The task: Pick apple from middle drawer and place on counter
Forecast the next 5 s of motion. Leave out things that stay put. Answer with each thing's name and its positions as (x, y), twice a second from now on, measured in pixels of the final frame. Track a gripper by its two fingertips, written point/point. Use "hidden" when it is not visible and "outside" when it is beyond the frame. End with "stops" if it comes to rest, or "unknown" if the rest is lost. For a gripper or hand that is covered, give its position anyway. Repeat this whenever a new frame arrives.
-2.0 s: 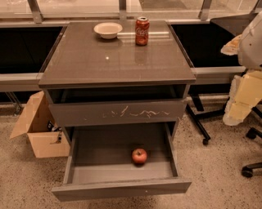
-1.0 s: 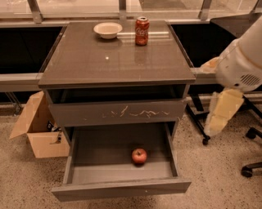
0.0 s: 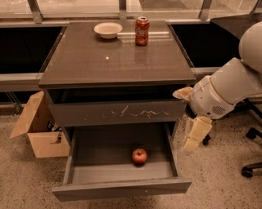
robot gripper: (173, 94)/(187, 153) (164, 107)/(172, 161) (156, 118)/(164, 167) (150, 123)/(159, 171) (142, 130)/(152, 176) (140, 134)/(150, 179) (144, 138)/(151, 180) (147, 139)/(153, 179) (146, 137)/(150, 175) (144, 137)/(146, 172) (143, 137)/(145, 171)

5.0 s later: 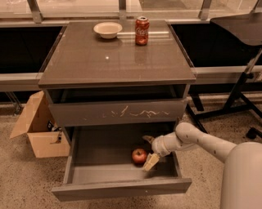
red apple: (139, 156) (139, 156) (139, 155) (139, 155) (139, 154) (144, 151) (143, 151) (139, 141) (135, 131) (131, 120) (131, 111)
robot gripper: (143, 137)/(145, 171) (141, 139)/(142, 168) (137, 144)/(137, 163) (135, 145)/(138, 164) (134, 145)/(138, 165) (137, 141)/(143, 162) (137, 141)/(142, 162) (132, 130)/(139, 153) (126, 119)/(135, 144) (121, 108)/(132, 135) (120, 99)/(132, 127)

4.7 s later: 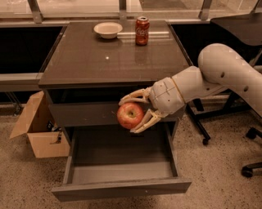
red apple: (130, 116) (132, 108) (138, 90) (147, 66) (150, 57) (150, 55) (152, 52) (154, 51) (155, 52) (155, 53) (153, 55)
robot gripper: (119, 104)/(131, 131) (121, 97)/(132, 124) (130, 78)/(137, 104) (141, 54)/(143, 79) (146, 46)/(145, 69) (146, 44)/(144, 65) (148, 43)/(142, 59) (150, 43)/(144, 56) (151, 44)/(146, 56) (151, 46)/(146, 57) (149, 48)/(145, 60)

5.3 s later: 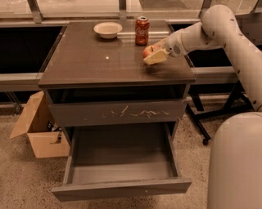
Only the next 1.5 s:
robot gripper: (149, 49)/(144, 61) (149, 49)/(144, 62) (153, 46)/(144, 64) (159, 42)/(144, 68)

